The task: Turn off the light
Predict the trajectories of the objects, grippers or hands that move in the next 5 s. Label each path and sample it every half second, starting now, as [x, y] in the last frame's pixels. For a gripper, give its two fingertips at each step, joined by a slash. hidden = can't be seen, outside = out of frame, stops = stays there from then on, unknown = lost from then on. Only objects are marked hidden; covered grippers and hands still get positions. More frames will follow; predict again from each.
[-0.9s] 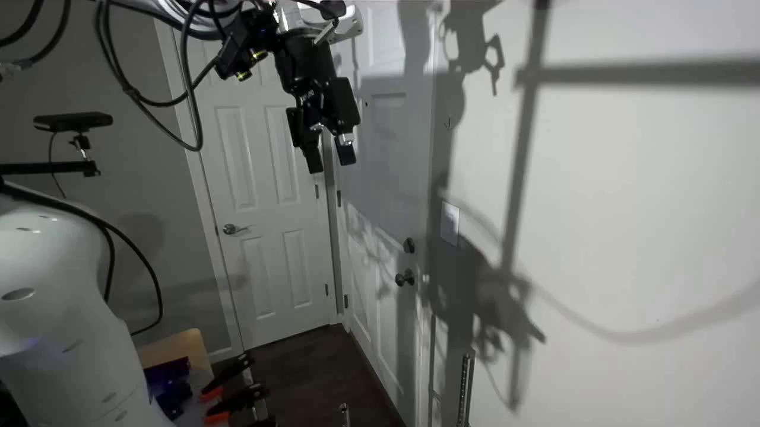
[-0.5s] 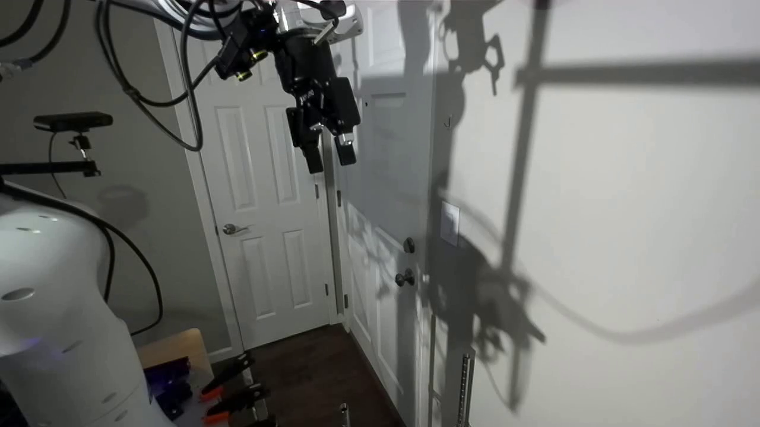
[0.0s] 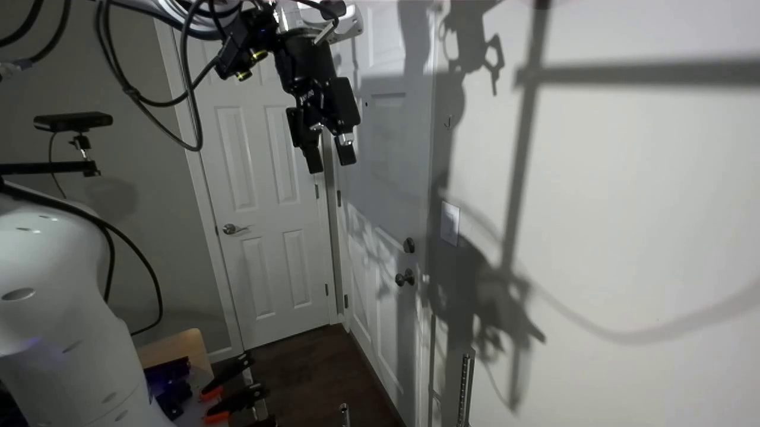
gripper: [348, 164]/[319, 173] [348, 165]/[319, 173] [368, 168]/[338, 175] [428, 181]/[394, 185] [451, 192]/[418, 193] [453, 193]/[420, 194] [448, 196]/[417, 195] [420, 205]/[405, 202] [408, 207]/[408, 207] [415, 214]/[414, 214] [418, 220]/[417, 220]

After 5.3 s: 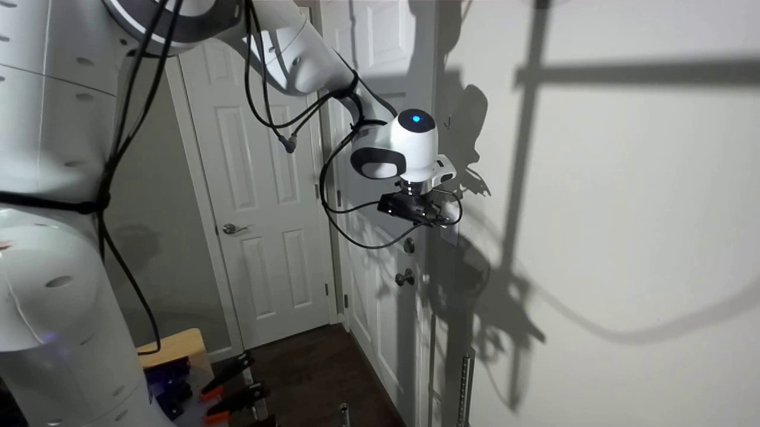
gripper: [417, 224]/[416, 224] [409, 231]/[409, 230] [413, 232]/[413, 232] [423, 235]/[422, 235] [429, 234]/[428, 234] [437, 240]/[436, 240] [447, 232]/[446, 232] [444, 229]/[444, 229] [443, 234]/[442, 234] [447, 236]/[446, 236] [436, 231]/[435, 231]

